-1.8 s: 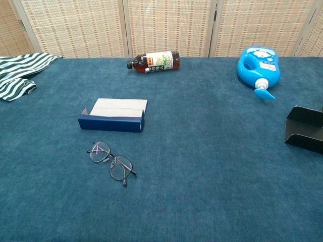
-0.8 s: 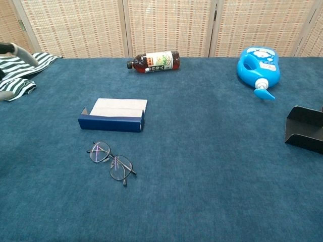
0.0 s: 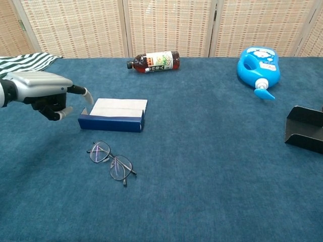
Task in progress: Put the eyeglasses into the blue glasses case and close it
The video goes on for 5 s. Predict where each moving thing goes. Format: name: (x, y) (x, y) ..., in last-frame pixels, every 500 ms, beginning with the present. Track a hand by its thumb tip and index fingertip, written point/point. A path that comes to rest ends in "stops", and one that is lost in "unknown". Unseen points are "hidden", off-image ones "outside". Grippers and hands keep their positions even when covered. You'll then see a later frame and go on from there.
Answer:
blue glasses case: (115, 115) (100, 117) (69, 120) (69, 120) (69, 120) (50, 111) (50, 111) (56, 121) (67, 127) (78, 128) (75, 129)
silver five-fingered robot hand: (72, 108)/(92, 103) (60, 117)/(76, 114) (28, 127)/(43, 124) (64, 114)/(85, 111) (76, 130)/(93, 129) (59, 113)/(75, 110) (22, 109)/(43, 102) (44, 121)/(60, 119) (66, 121)/(78, 123) (80, 107)/(92, 106) (73, 103)/(87, 99)

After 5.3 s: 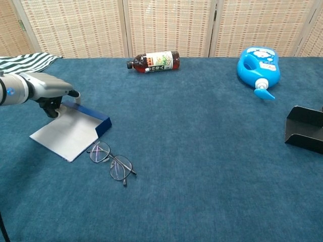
blue glasses case: (72, 130) (65, 137) (65, 137) (70, 128) (72, 126) (72, 126) (72, 126) (72, 126) (72, 126) (72, 126) (65, 122)
wire-rimmed eyeglasses: (112, 161) (114, 162) (114, 162) (114, 162) (114, 162) (114, 162) (114, 162) (114, 162) (113, 162) (108, 159) (86, 139)
silver five-fingered robot hand: (66, 107)/(78, 105) (53, 119)/(69, 106) (69, 118)/(84, 104) (79, 107)/(89, 91) (82, 114)/(95, 96) (89, 142)/(105, 125) (100, 159)/(116, 143) (110, 165)/(121, 153) (113, 161)/(116, 156) (111, 159)/(109, 155) (87, 140)/(86, 136)

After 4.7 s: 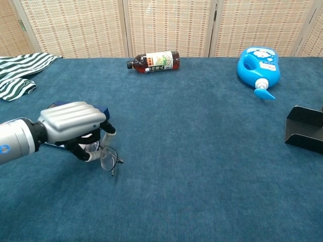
blue glasses case: (71, 126) (61, 120) stops
wire-rimmed eyeglasses: (101, 152) (76, 130) (72, 124) (60, 115) (52, 114) (63, 115) (63, 115) (63, 115) (64, 115) (68, 114) (70, 112)
silver five-fingered robot hand: (102, 153)/(102, 148) (77, 132)/(75, 128) (72, 125)/(70, 120) (59, 115)/(58, 112) (52, 112)/(52, 107) (55, 115)/(79, 92) (35, 118)/(55, 97) (16, 127)/(36, 107) (16, 133)/(35, 114) (27, 130)/(47, 111) (31, 131)/(53, 111)

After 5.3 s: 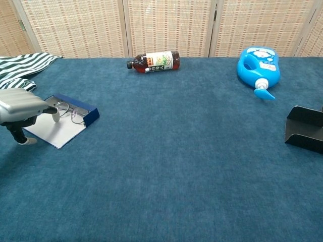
blue glasses case: (61, 120) (64, 116) (64, 117) (64, 117) (64, 117) (64, 117) (64, 117) (64, 116) (67, 114) (72, 107) (75, 100)
wire-rimmed eyeglasses: (70, 112) (72, 110) (72, 110) (74, 109) (74, 109) (74, 109) (74, 109) (74, 108) (76, 107) (78, 102) (80, 98)
silver five-fingered robot hand: (36, 141)/(57, 122) (44, 134)/(63, 114) (44, 134)/(64, 113) (47, 131)/(70, 109) (46, 127)/(69, 105) (46, 134)/(69, 108) (51, 141)/(73, 113) (56, 141)/(76, 114) (59, 139)/(77, 111) (67, 127)/(79, 102) (70, 115)/(77, 95)

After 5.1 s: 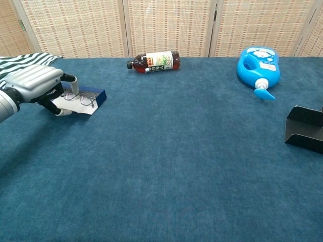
blue glasses case: (76, 98) (78, 98) (77, 98) (71, 102) (60, 111) (51, 117) (48, 112) (50, 110) (50, 111) stops
wire-rimmed eyeglasses: (80, 97) (80, 96) (80, 97) (74, 102) (63, 113) (55, 118) (53, 114) (52, 113) hidden hidden hidden
silver five-fingered robot hand: (71, 112)/(76, 94) (72, 106)/(73, 95) (69, 105)/(67, 101) (60, 112)/(56, 109) (45, 119)/(41, 115) (40, 119)/(37, 115) (47, 107)/(47, 102) (52, 103)/(58, 94) (48, 104)/(70, 82) (39, 116)/(62, 93) (45, 117)/(59, 103)

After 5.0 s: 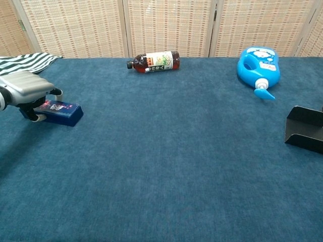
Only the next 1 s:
silver five-fingered robot hand: (45, 117)/(59, 103) (41, 114)/(62, 79) outside

